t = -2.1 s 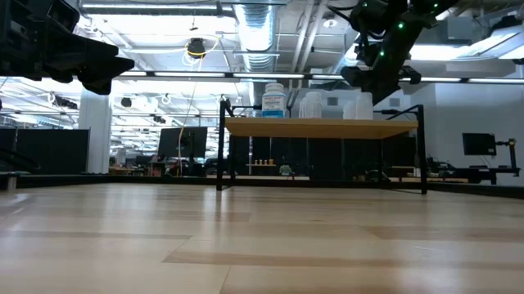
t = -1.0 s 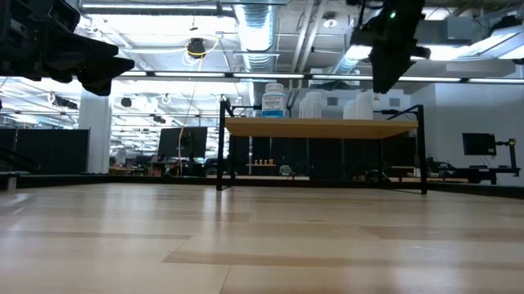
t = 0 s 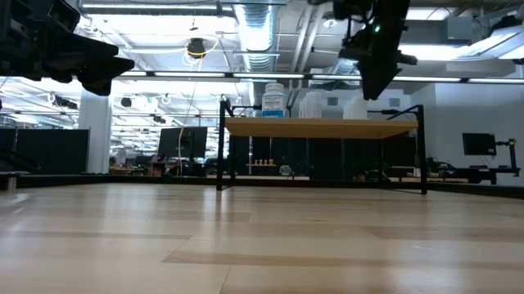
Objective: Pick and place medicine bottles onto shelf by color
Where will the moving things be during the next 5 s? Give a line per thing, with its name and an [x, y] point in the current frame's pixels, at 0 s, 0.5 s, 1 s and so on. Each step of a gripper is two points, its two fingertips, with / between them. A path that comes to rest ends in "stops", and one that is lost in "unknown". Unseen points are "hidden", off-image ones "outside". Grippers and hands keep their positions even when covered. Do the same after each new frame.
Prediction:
robot's right gripper: [366, 99]/[373, 99] [385, 39]/[390, 44] [404, 12]/[399, 21] [401, 34]/[396, 43] [408, 68]/[402, 74] [417, 73]/[411, 78] [415, 78]/[410, 80] [436, 77]/[424, 81] [421, 94]/[413, 97] [419, 98]/[411, 101] [418, 98]/[410, 101]

